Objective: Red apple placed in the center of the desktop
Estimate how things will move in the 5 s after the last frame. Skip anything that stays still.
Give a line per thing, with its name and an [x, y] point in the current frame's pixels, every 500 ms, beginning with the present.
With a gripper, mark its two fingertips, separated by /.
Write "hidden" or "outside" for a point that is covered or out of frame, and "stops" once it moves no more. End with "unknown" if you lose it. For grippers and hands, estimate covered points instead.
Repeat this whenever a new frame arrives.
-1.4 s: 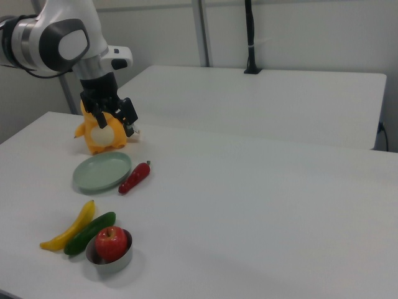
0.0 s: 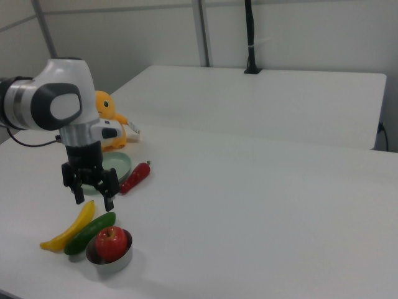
red apple: [111, 244] [111, 244] [111, 244] [112, 244] [112, 244] [105, 248] [98, 251] [99, 239] [107, 212] [116, 190] [126, 182]
gray bowl: [109, 252] [109, 252] [109, 252] [109, 252] [109, 252] [106, 253] [102, 254] stops
gripper: [110, 210]/[83, 204] [123, 228]/[94, 223] [122, 240]/[92, 236] [124, 243]/[94, 239] [121, 245]/[97, 243] [120, 245]/[97, 243] [108, 254]/[83, 253] [106, 245]/[80, 245] [116, 212]/[91, 213] [120, 197]/[96, 198] [144, 179]/[122, 179]

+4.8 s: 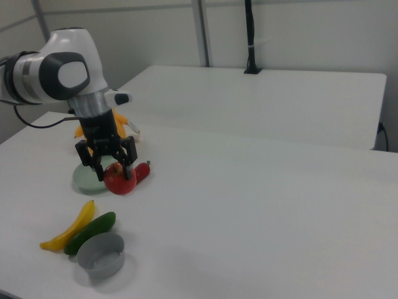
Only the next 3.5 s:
red apple: [120, 178] [133, 186] [145, 193] [151, 199] stops
gripper: [129, 179]/[105, 180] [153, 185]/[133, 184] [159, 196]/[139, 195] [160, 198]/[136, 197] [161, 191]/[135, 189] [136, 147]/[111, 142] [129, 126]/[107, 116] [131, 126]/[110, 115]

